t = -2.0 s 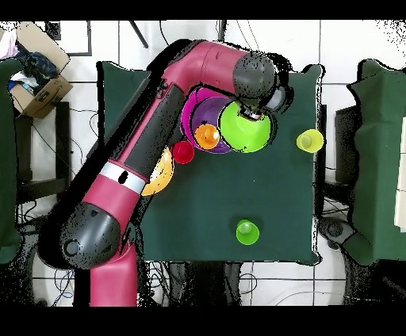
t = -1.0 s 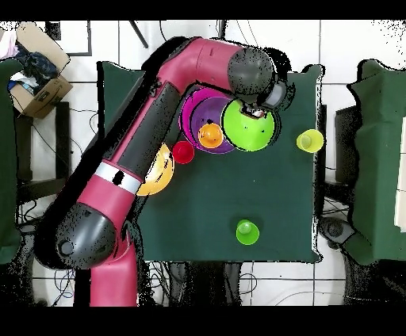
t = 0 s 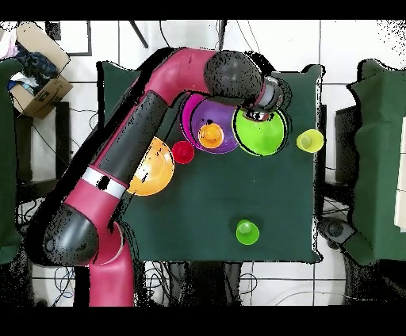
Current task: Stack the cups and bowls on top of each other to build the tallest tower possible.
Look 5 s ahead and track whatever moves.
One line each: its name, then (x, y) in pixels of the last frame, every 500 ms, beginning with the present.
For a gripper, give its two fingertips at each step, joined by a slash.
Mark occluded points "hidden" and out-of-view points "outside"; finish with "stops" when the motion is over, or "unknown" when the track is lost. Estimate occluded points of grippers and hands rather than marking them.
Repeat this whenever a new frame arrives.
green plastic bowl: (259, 130) (263, 123) (263, 118) (258, 113) (253, 107) (244, 105) (232, 107) (226, 110) (232, 105) (237, 92) (234, 92)
gripper: (273, 108)/(273, 108) (277, 99)/(277, 99) (273, 94)/(273, 94) (267, 90)/(267, 90) (261, 84)/(261, 84) (252, 84)/(252, 84) (239, 88)/(239, 88) (233, 93)/(233, 93) (237, 85)/(237, 85) (240, 72)/(240, 72) (239, 72)/(239, 72)

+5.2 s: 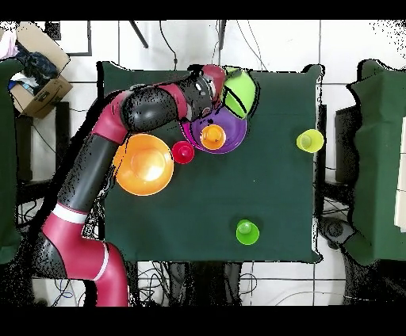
green plastic bowl: (233, 92) (228, 96) (228, 93) (231, 86) (234, 82) (226, 88) (222, 93) (220, 102) (215, 94) (220, 93) (225, 99)
gripper: (237, 76)/(237, 76) (230, 83)/(230, 83) (233, 81)/(233, 81) (238, 72)/(238, 72) (242, 70)/(242, 70) (234, 76)/(234, 76) (230, 81)/(230, 81) (229, 87)/(232, 82) (219, 88)/(230, 82) (231, 77)/(240, 69) (231, 72)/(240, 64)

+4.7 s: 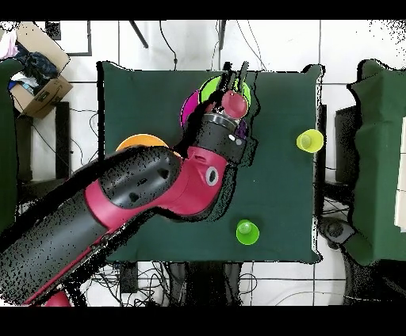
gripper: (230, 74)/(240, 66) (232, 74)/(242, 67) (246, 96)/(254, 86) (252, 117)/(258, 104) (243, 130)/(250, 117) (239, 140)/(245, 127) (243, 152)/(249, 138) (249, 163)/(255, 150) (248, 167)/(254, 155) (247, 171)/(253, 159) (249, 178)/(255, 165)

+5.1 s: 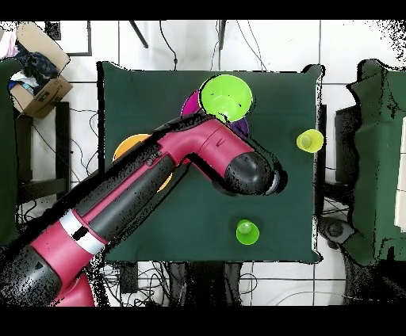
gripper: (249, 179)/(255, 166) (245, 180)/(250, 168) (241, 181)/(246, 168) (241, 182)/(247, 170) (242, 183)/(248, 171) (244, 182)/(249, 170) (244, 182)/(250, 170) (244, 183)/(249, 171) (244, 187)/(248, 176) stops

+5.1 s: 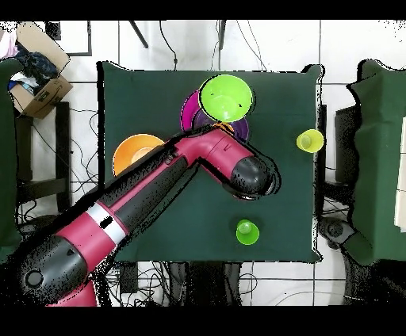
gripper: (244, 189)/(247, 177) (243, 186)/(246, 174) (243, 186)/(246, 174) (246, 190)/(247, 177) (249, 196)/(251, 183) (245, 200)/(247, 188) (241, 196)/(245, 184) (243, 198)/(246, 186) (246, 205)/(249, 193) (249, 215)/(253, 203) (250, 220)/(253, 209)

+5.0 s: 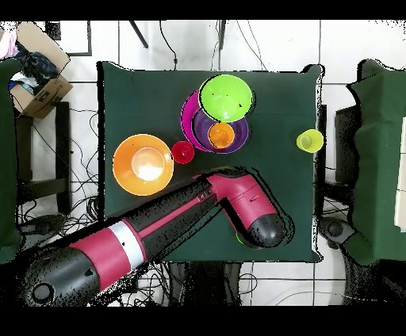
gripper: (250, 220)/(253, 209) (249, 220)/(253, 209) (248, 222)/(252, 210) (248, 222)/(252, 211) (247, 221)/(251, 210) (247, 221)/(251, 210) (247, 222)/(251, 211) (245, 226)/(249, 215) stops

